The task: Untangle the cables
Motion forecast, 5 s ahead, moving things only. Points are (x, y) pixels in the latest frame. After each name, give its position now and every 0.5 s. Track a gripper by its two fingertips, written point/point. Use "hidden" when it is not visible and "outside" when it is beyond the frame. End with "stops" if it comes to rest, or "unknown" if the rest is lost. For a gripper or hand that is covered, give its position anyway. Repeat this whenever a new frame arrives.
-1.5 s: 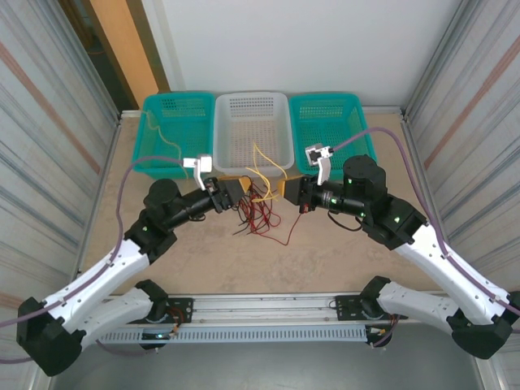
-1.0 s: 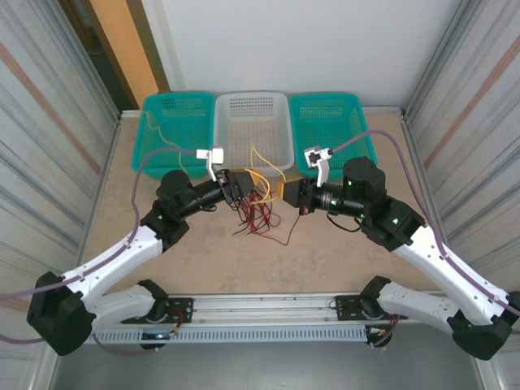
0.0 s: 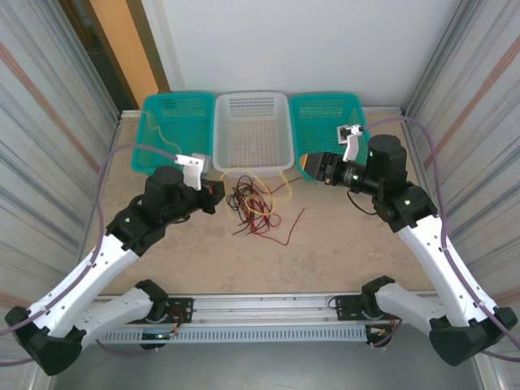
yellow cable: (256, 191) (222, 172) (187, 153) (181, 150) stops
red cable: (260, 209) (260, 209) (260, 209) (260, 209) (260, 209) (260, 209) (262, 212) (265, 215) (269, 217) stops
red cable: (255, 210) (255, 210) (255, 210) (255, 210) (255, 210) (255, 211) (257, 216) (258, 220) stops
black cable: (243, 201) (243, 201) (243, 201) (243, 201) (243, 201) (243, 202) (245, 206) (246, 211) (246, 217) stops
black cable: (248, 205) (248, 205) (248, 205) (248, 205) (248, 205) (248, 206) (249, 210) (250, 215) (251, 220) stops
black cable: (246, 210) (246, 210) (246, 210) (246, 210) (246, 210) (247, 211) (248, 219) (250, 225) stops
robot's left gripper: (225, 183)/(226, 183) (168, 125)/(169, 125) (149, 127)/(152, 123) (146, 136)/(157, 123) (176, 189)/(190, 182) (186, 207)/(200, 202) (212, 204)/(226, 201) (240, 211)/(253, 209) (222, 207)/(237, 206) (223, 211)/(236, 210) (227, 207)/(242, 206)
robot's right gripper: (302, 160)/(310, 161) (307, 168)/(321, 170) (299, 184)/(314, 185) (284, 201)/(300, 202) (260, 208)/(272, 208) (257, 210)/(268, 209) (268, 212)/(268, 212) (267, 205)/(282, 201) (294, 227)/(306, 226) (307, 214)/(318, 216) (304, 200)/(304, 200)

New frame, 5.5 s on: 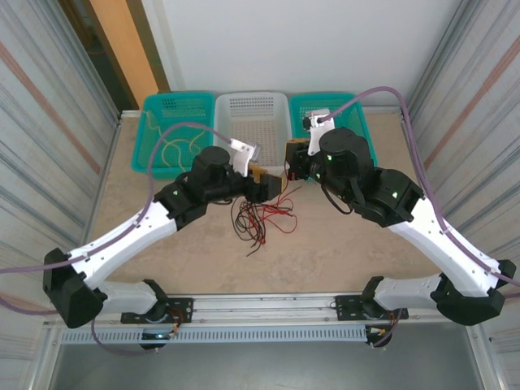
red cable: (274, 190) (261, 163) (249, 139) (239, 125) (241, 133) (259, 141) (306, 107) (316, 134) (319, 144) stops
red cable: (272, 213) (266, 212) (262, 210) (263, 209) (271, 211) (280, 214) stops
robot's left gripper: (268, 173)/(284, 181) (286, 165)/(286, 165) (254, 107)/(254, 107) (244, 95)/(245, 94) (236, 91)/(236, 90) (201, 143)/(208, 123) (217, 193)/(231, 185) (217, 205)/(234, 198) (227, 218)/(245, 217) stops
robot's right gripper: (289, 144)/(289, 144) (277, 142)/(291, 138) (273, 177)/(296, 169) (256, 169)/(266, 165) (252, 166)/(252, 166) (275, 150)/(275, 149) (335, 102)/(335, 102) (335, 130)/(344, 134) (291, 187)/(308, 188) (284, 216)/(295, 216) (289, 210)/(289, 210)

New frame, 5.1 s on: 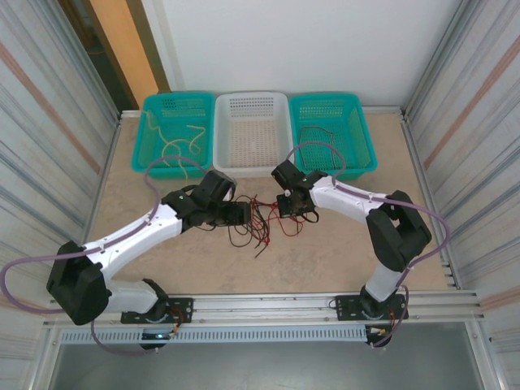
red cable: (279, 215) (276, 199) (273, 196) (267, 175) (300, 151) (333, 127) (347, 100) (338, 95) (331, 120) (322, 140) (324, 145)
red cable: (269, 211) (273, 206) (271, 203) (260, 192) (284, 200) (308, 209) (332, 219) (342, 223) stops
red cable: (260, 221) (272, 218) (271, 218) (266, 215) stops
black cable: (257, 218) (274, 215) (276, 215) (278, 219) stops
black cable: (253, 228) (263, 226) (262, 227) (259, 236) stops
robot's left gripper: (231, 217)/(248, 216) (247, 205)/(266, 206) (251, 197)/(271, 199) (244, 200)/(262, 198) (233, 204)/(250, 202) (230, 210)/(249, 208) (225, 218)/(244, 216) (228, 214)/(246, 212) (225, 203)/(243, 202) (227, 207)/(246, 206) (230, 211)/(248, 210)
robot's right gripper: (289, 210)/(289, 210) (287, 190)/(287, 190) (282, 186)/(282, 186) (298, 176)/(298, 176) (327, 162)/(327, 162) (361, 113)/(361, 113) (369, 57)/(370, 57) (367, 46)/(367, 46) (356, 66)/(358, 67) (336, 158)/(354, 164) (333, 203)/(352, 209)

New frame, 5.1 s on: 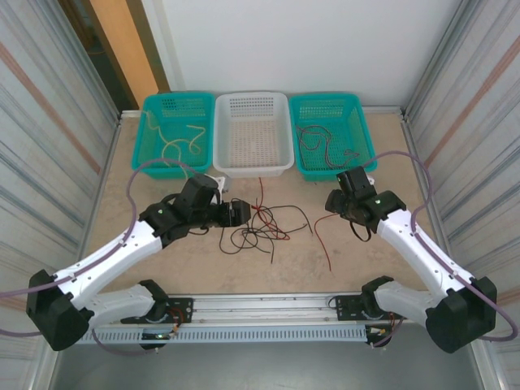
black cable: (236, 224) (236, 224) (236, 224) (236, 225) (235, 225) (234, 225) (234, 225) (234, 224) (232, 216) (231, 196) (230, 157)
robot's left gripper: (231, 213)/(249, 212) (227, 220)/(245, 220) (226, 223)/(243, 222) (227, 197)/(240, 202) (234, 196)/(250, 205) (232, 198)/(249, 203) (227, 207)/(242, 196) (240, 210)/(247, 201) (242, 198)/(243, 198) (234, 190)/(234, 190) (233, 136)/(233, 136)
robot's right gripper: (334, 203)/(353, 210) (333, 214)/(352, 222) (305, 211)/(321, 214) (272, 209)/(288, 210) (265, 211)/(283, 213) (267, 212)/(284, 216) (267, 214)/(284, 217) (268, 218)/(284, 220) (261, 217)/(279, 218) (259, 211)/(276, 211) (275, 225)/(292, 226)

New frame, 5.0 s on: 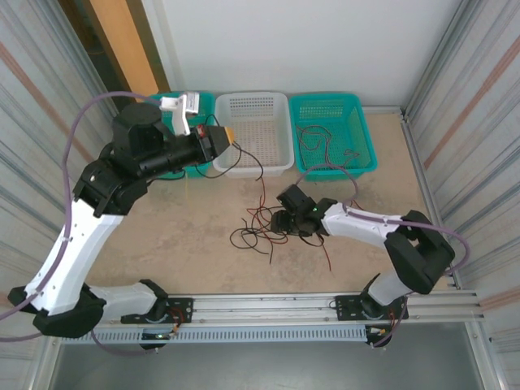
black cable: (230, 157) (249, 129) (255, 150) stops
black cable: (278, 219) (278, 219) (278, 219) (278, 219) (278, 219) (272, 222) (270, 202) (280, 177) (279, 156) (277, 158) (254, 111)
robot's left gripper: (233, 135)/(233, 135) (254, 104)/(254, 104) (248, 116)/(267, 106) (216, 183)/(228, 181) (238, 236)/(248, 234) (248, 236)/(257, 233) (252, 230)/(263, 226) (238, 215)/(254, 209) (253, 184)/(264, 190) (269, 169)/(269, 169) (237, 98)/(237, 98)
robot's right gripper: (276, 225)/(292, 227) (280, 221)/(297, 223) (284, 220)/(302, 222) (272, 221)/(286, 221) (272, 232)/(285, 230) (275, 236)/(275, 236) (276, 207)/(276, 207) (310, 179)/(310, 179) (301, 164)/(301, 164) (308, 153)/(318, 153) (304, 193)/(320, 199)

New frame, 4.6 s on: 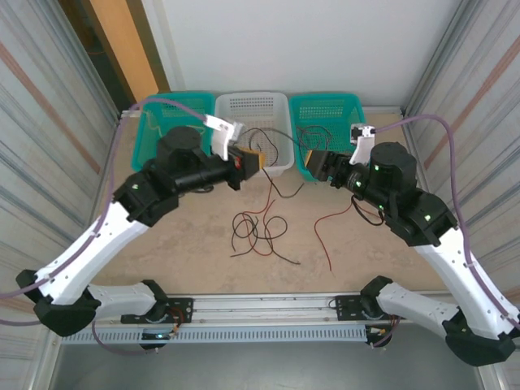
black cable: (277, 160) (248, 98) (256, 140) (266, 137) stops
black cable: (259, 235) (259, 235) (259, 235) (259, 235) (259, 235) (259, 234) (259, 234) (259, 233) (258, 228) (257, 220) (255, 212)
robot's left gripper: (263, 156)/(264, 157) (235, 93)/(236, 93) (233, 119)/(255, 111) (223, 170)/(241, 168) (218, 228)/(233, 224) (220, 227)/(234, 223) (220, 226)/(234, 222) (218, 226)/(233, 222) (221, 225)/(236, 221) (240, 216)/(253, 215) (247, 216)/(259, 215)
robot's right gripper: (310, 154)/(326, 155) (305, 196)/(321, 202) (314, 200)/(330, 207) (294, 214)/(311, 217) (273, 223)/(287, 225) (261, 219)/(267, 221) (258, 224)/(266, 226) (260, 228)/(266, 228) (259, 219)/(259, 219) (249, 208)/(249, 208) (252, 199)/(252, 199)

